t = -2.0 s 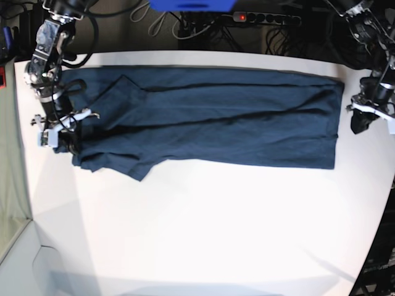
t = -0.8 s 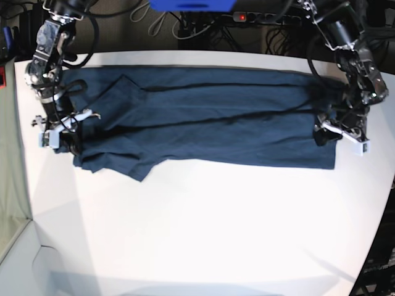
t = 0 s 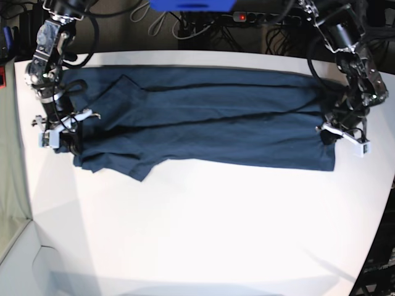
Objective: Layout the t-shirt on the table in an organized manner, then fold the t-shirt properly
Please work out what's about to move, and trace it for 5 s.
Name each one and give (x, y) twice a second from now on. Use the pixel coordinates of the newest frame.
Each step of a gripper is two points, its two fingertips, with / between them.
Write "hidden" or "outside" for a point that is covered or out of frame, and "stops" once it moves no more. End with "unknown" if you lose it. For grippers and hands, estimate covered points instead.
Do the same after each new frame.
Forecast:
dark blue t-shirt: (201, 119) (197, 122) (197, 121) (197, 123) (197, 123) (199, 123) (201, 120) (202, 116) (201, 115) (201, 114) (199, 111)
robot's left gripper: (325, 144)/(325, 144) (336, 167)/(335, 168) (336, 167)/(335, 167) (333, 155)/(324, 157) (329, 155)/(329, 155) (340, 177)/(339, 177) (344, 163)/(344, 163) (350, 138)/(349, 138) (343, 125)/(343, 125) (335, 120)/(335, 120) (338, 127)/(338, 127)
robot's right gripper: (80, 155)/(79, 155) (80, 155)/(79, 155) (80, 155)/(79, 155) (81, 155)/(79, 155) (81, 155)/(79, 155) (80, 155)/(79, 155) (81, 156)/(79, 156) (83, 156)/(82, 156) (84, 156)/(83, 156) (87, 151)/(86, 151) (87, 125)/(85, 126)

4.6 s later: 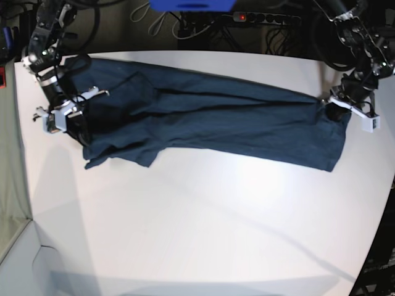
dark blue t-shirt: (201, 113) (198, 111) (195, 108) (193, 107) (193, 107) (193, 107) (193, 108) (193, 109) (193, 111) (204, 105) (205, 106)
robot's left gripper: (331, 119)/(331, 119) (337, 126)/(337, 126) (343, 133)/(343, 133) (336, 122)/(335, 122) (341, 114)/(331, 117) (348, 116)/(335, 119) (366, 123)/(350, 128) (334, 168)/(318, 172) (317, 147)/(316, 147) (328, 140)/(327, 140) (336, 137)/(322, 139)
robot's right gripper: (89, 145)/(87, 146) (84, 123)/(83, 123) (80, 111)/(79, 111) (82, 100)/(76, 102) (43, 110)/(23, 111) (91, 158)/(71, 164) (111, 146)/(92, 151) (101, 151)/(100, 151) (91, 171)/(90, 171) (96, 115)/(95, 115) (107, 104)/(106, 104)

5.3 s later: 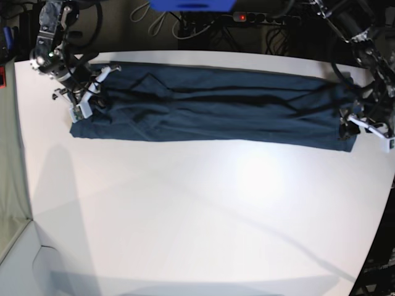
dark blue t-shirt: (207, 106) (207, 106) (207, 107) (207, 108) (204, 109) (189, 109) (176, 109) (171, 108) stops
robot's left gripper: (364, 133)/(341, 138) (374, 120)/(352, 125) (359, 121)/(338, 125) (348, 124)/(346, 125) (341, 133)/(339, 133) (268, 128)/(266, 127) (189, 121)/(187, 120) (176, 124)/(171, 122) (207, 144)/(196, 142) (254, 132)/(244, 132) (254, 132)/(244, 132)
robot's right gripper: (108, 104)/(107, 104) (108, 104)/(107, 104) (108, 104)/(107, 104) (107, 108)/(106, 108) (108, 109)/(107, 109) (108, 109)/(107, 109) (109, 109)/(108, 109) (109, 108)/(103, 110) (108, 108)/(88, 116) (88, 115)/(64, 119) (96, 110)/(73, 113)

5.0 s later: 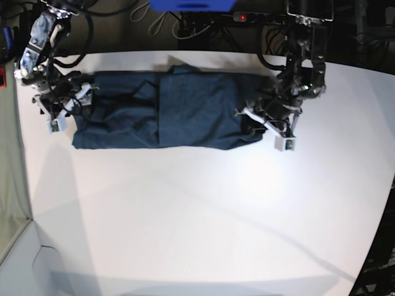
dark blue t-shirt: (169, 110) (170, 111) (170, 112) (174, 112) (182, 117) (219, 114) (221, 110) (226, 105) (231, 101) (235, 98) (236, 97)
robot's left gripper: (254, 132)/(244, 132) (254, 130)/(244, 131) (253, 129)/(244, 130) (254, 129)/(244, 129) (254, 128)/(245, 129) (254, 129)/(245, 130) (273, 133)/(258, 134) (310, 140)/(294, 143) (361, 116)/(346, 122) (342, 79)/(325, 80) (316, 83)/(300, 83)
robot's right gripper: (96, 110)/(73, 113) (95, 114)/(72, 117) (103, 114)/(81, 116) (110, 117)/(107, 117) (134, 144)/(131, 145) (239, 121)/(237, 123) (235, 123)/(233, 126) (242, 101)/(240, 104) (253, 89)/(240, 119) (220, 106)/(200, 132) (215, 102)/(196, 127)

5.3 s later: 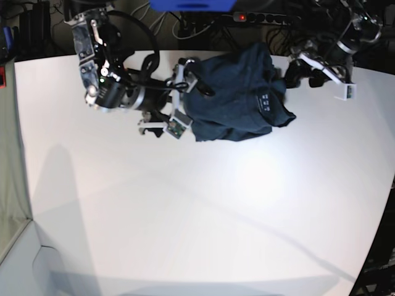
dark blue t-shirt: (236, 97) (236, 97) (236, 97) (224, 98) (206, 96) (189, 109) (173, 122) (162, 132) (162, 132) (162, 133) (173, 134)
robot's left gripper: (309, 86)/(287, 86) (294, 81)/(264, 79) (286, 93)/(263, 94) (260, 109)/(233, 104) (224, 116)/(216, 114) (200, 149)/(197, 146) (150, 159)/(150, 153) (156, 198)/(150, 160) (239, 176)/(230, 164) (230, 145)/(230, 145) (216, 152)/(216, 152)
robot's right gripper: (211, 96)/(193, 120) (211, 96)/(193, 120) (211, 97)/(193, 121) (211, 97)/(193, 121) (189, 107)/(169, 129) (111, 128)/(86, 141) (97, 112)/(72, 124) (99, 112)/(74, 124) (102, 132)/(77, 142) (97, 127)/(96, 127) (147, 107)/(146, 107)

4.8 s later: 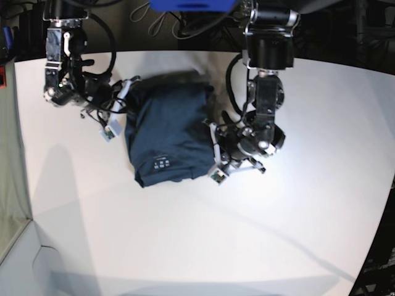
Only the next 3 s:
robot's left gripper: (217, 151)/(217, 151) (215, 153)/(215, 153) (285, 161)/(285, 161) (310, 48)/(310, 48) outside outside (287, 14)/(287, 14)
robot's right gripper: (137, 111)/(137, 111) (141, 106)/(140, 106) (91, 104)/(90, 104) (60, 49)/(59, 49) (80, 4)/(79, 4) outside outside

